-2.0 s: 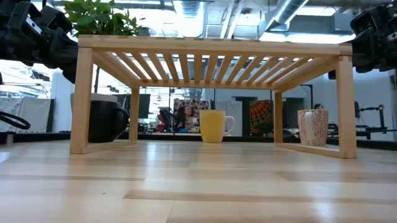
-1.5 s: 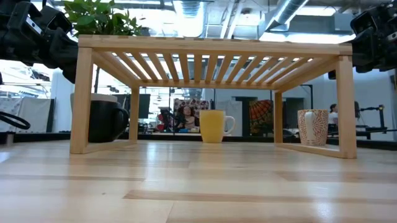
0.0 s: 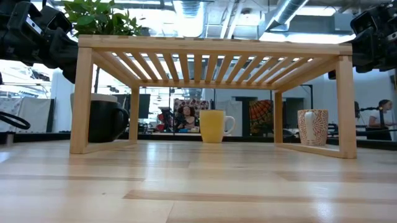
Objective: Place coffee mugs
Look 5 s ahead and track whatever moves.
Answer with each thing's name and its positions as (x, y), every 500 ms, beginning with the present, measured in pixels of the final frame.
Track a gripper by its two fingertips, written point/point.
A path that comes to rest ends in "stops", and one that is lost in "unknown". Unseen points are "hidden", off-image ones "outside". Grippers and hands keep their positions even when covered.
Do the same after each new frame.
robot's left gripper: (104, 48)/(104, 48) (104, 48)/(104, 48) (104, 48)/(104, 48) (104, 48)/(104, 48) (104, 48)/(104, 48) (104, 48)/(104, 48) outside outside (88, 43)/(90, 39) (95, 80)/(92, 79) (103, 89)/(97, 91)

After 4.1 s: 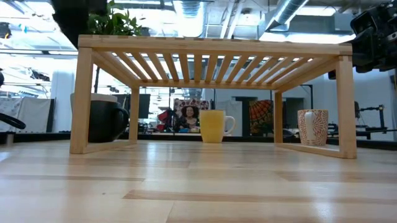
black mug: (103, 121) (103, 121) (103, 121) (103, 103) (103, 85) (103, 66) (128, 28) (145, 40) (149, 46) stops
robot's left gripper: (91, 50)/(90, 48) (94, 86)/(90, 86) (102, 92)/(96, 94) (96, 111)/(90, 113) (94, 93)/(93, 93) (98, 52)/(98, 52) (129, 19)/(129, 19) (141, 31)/(140, 31) (143, 38)/(142, 36) (156, 23)/(152, 16) outside

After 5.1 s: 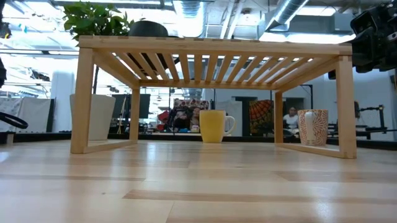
red and white patterned mug: (313, 128) (313, 128) (313, 128) (313, 128) (313, 128) (313, 128) (315, 128) (304, 70) (245, 36) (218, 36) (210, 47)
robot's left gripper: outside outside outside outside outside (128, 2)/outside stops
robot's right gripper: (320, 51)/(312, 56) (320, 51)/(312, 56) outside/(318, 9) (289, 29)/(292, 36) (319, 100)/(328, 102) (319, 114)/(328, 115) (327, 122)/(329, 122) (309, 64)/(311, 64) (241, 12)/(242, 14) (223, 42)/(224, 43) (214, 50)/(216, 52)

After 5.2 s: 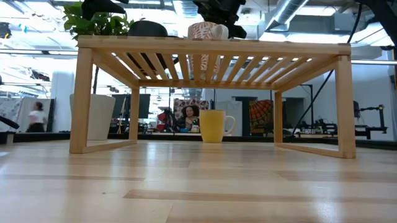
yellow mug: (215, 126) (215, 126) (215, 126) (215, 126) (215, 126) (215, 126) (215, 126) (215, 126) (215, 126) (216, 122) (220, 113)
robot's right gripper: (207, 47)/(212, 51) (208, 36)/(215, 43) (252, 13)/(257, 20) (268, 41)/(276, 47) (225, 88)/(232, 96) (218, 104)/(225, 109) (219, 107)/(227, 111) (221, 111)/(228, 114) (221, 111)/(228, 114) (224, 112)/(225, 113) (228, 104)/(229, 104)

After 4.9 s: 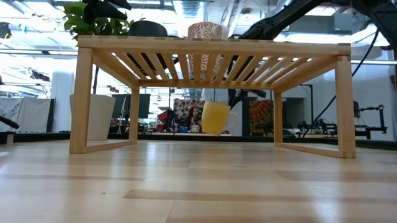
yellow mug: (218, 118) (231, 94) (244, 69) (252, 55) (251, 55) (251, 55) (251, 55) (260, 35) (267, 20) (256, 47) (256, 50)
robot's left gripper: (129, 11)/(133, 3) (129, 11)/(133, 3) (129, 11)/(133, 3) (129, 11)/(133, 3) (128, 13)/(132, 5) (128, 13)/(132, 5) (130, 9)/(134, 0) outside outside stops
robot's right gripper: (227, 106)/(227, 106) (240, 84)/(240, 84) (254, 57)/(254, 58) (264, 46)/(264, 46) (263, 46)/(264, 47) (263, 46)/(264, 47) (263, 46)/(263, 46) (269, 28)/(269, 29) (271, 20)/(271, 20) (261, 39)/(261, 40) (260, 35)/(263, 37)

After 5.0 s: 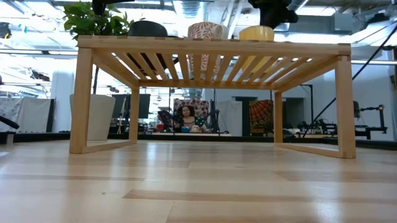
robot's right gripper: (260, 35)/(263, 37) (266, 24)/(269, 27) outside/(282, 11) outside/(307, 3) outside outside outside outside outside outside/(309, 0) outside/(306, 3)

